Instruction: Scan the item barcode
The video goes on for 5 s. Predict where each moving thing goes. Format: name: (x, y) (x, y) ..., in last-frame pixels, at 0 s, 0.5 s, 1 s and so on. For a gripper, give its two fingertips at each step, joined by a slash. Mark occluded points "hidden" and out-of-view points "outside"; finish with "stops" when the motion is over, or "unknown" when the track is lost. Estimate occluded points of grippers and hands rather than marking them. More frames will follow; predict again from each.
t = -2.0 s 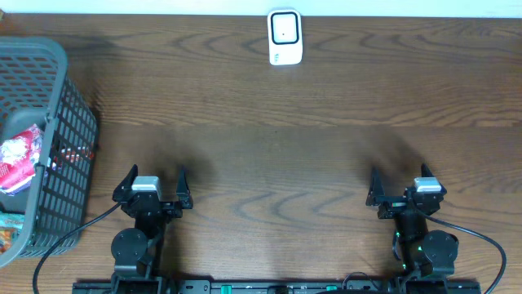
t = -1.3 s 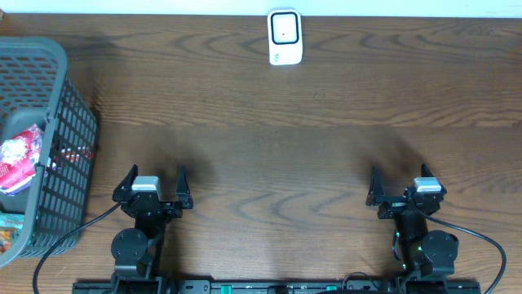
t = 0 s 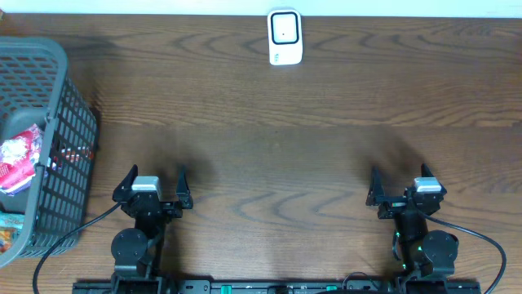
pink and purple pouch: (17, 159) (17, 159) (17, 159) (17, 159) (17, 159) (17, 159) (17, 159) (17, 159) (24, 143) (24, 145) (2, 93)
left gripper: (135, 165)/(183, 165) (142, 165)/(187, 165) (113, 147)/(160, 139) (60, 116)/(112, 96) (18, 91)/(73, 62) outside outside (24, 135)/(26, 157) (34, 133)/(34, 151) (34, 133)/(34, 149) outside

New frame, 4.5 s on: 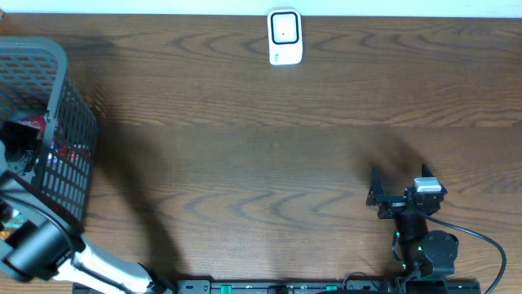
pink and purple pouch: (24, 145) (2, 93) (192, 45) (280, 107) (282, 133) stops
long orange-brown snack bar: (55, 154) (55, 154) (55, 154) (55, 154) (55, 154) hidden (55, 154) (55, 154) (55, 153) (47, 139) (55, 92)
left gripper: (34, 133)/(34, 149) outside (177, 49)/(179, 61) (274, 99)/(277, 116) (268, 97)/(271, 119) (161, 24)/(166, 54) (28, 80)/(32, 97) (29, 117)/(33, 136) (40, 135)/(41, 158) (39, 127)/(39, 141) (53, 82)/(53, 96)

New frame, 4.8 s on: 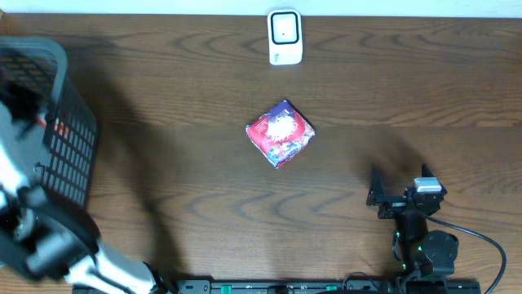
pink and purple pouch: (281, 134) (281, 134) (281, 134) (281, 134) (284, 134) (308, 136) stops
long orange-brown snack bar: (37, 119) (82, 51) (207, 76) (238, 109) (254, 123) (279, 126) (272, 128) (265, 130) (261, 131) stops
left gripper: (34, 106)/(34, 121) (82, 45)/(82, 60) (206, 72)/(215, 75) (236, 104)/(248, 104) (250, 120)/(263, 121) (275, 124)/(287, 126) (249, 96)/(265, 97) (223, 68)/(242, 68) (137, 65)/(151, 70) (29, 110)/(32, 128) (26, 154)/(26, 179)

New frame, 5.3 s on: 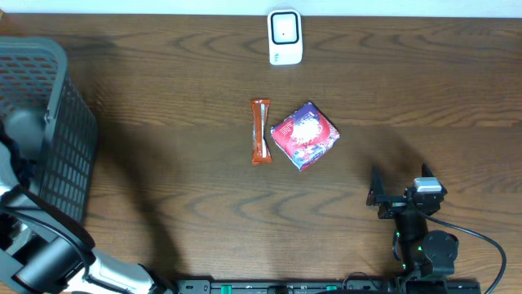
left gripper: (26, 165)/(24, 192) (17, 181)/(17, 206) (8, 198)/(10, 219) outside outside (8, 204)/(8, 224) outside outside outside outside outside

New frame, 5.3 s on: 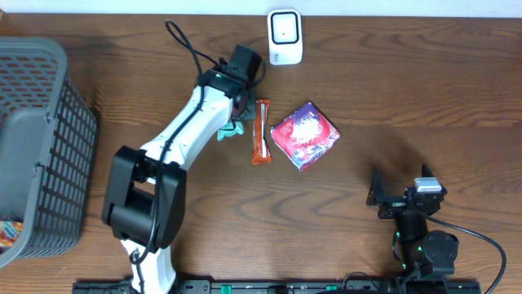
small orange and white packet: (8, 234) (8, 234) (8, 234) (8, 234) (8, 234) (8, 234) hidden hidden hidden hidden (24, 101)
left gripper: (230, 114)/(247, 116) (206, 112)/(227, 111) (171, 107)/(194, 105) (95, 92)/(113, 100) (49, 115)/(59, 134) (21, 164)/(25, 193) (8, 191)/(10, 221) (6, 204)/(7, 229) (3, 216)/(5, 237) (2, 200)/(4, 220) (18, 95)/(21, 113)

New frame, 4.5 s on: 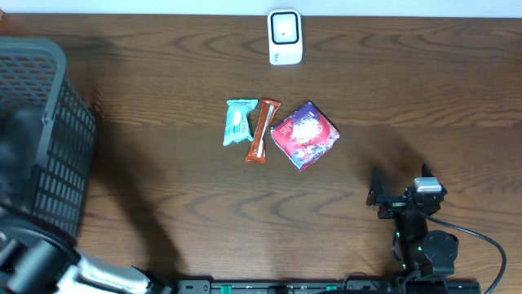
small orange and white packet: hidden (24, 101) (133, 84) (223, 101) (251, 120) (257, 125) stops
left gripper: (2, 200)/(4, 220) (18, 95)/(21, 113) (126, 81)/(138, 91) (215, 100)/(234, 102) (241, 114)/(261, 116) (215, 120)/(232, 119) (198, 126)/(214, 124) stops
right gripper: (374, 167)/(424, 164) (374, 167)/(424, 164) (374, 167)/(424, 164) (374, 167)/(424, 164) (374, 167)/(424, 164) (374, 167)/(424, 164) (359, 178)/(395, 159) (364, 181)/(404, 153) (372, 162)/(355, 131) (347, 129)/(321, 114) (335, 147)/(308, 127)

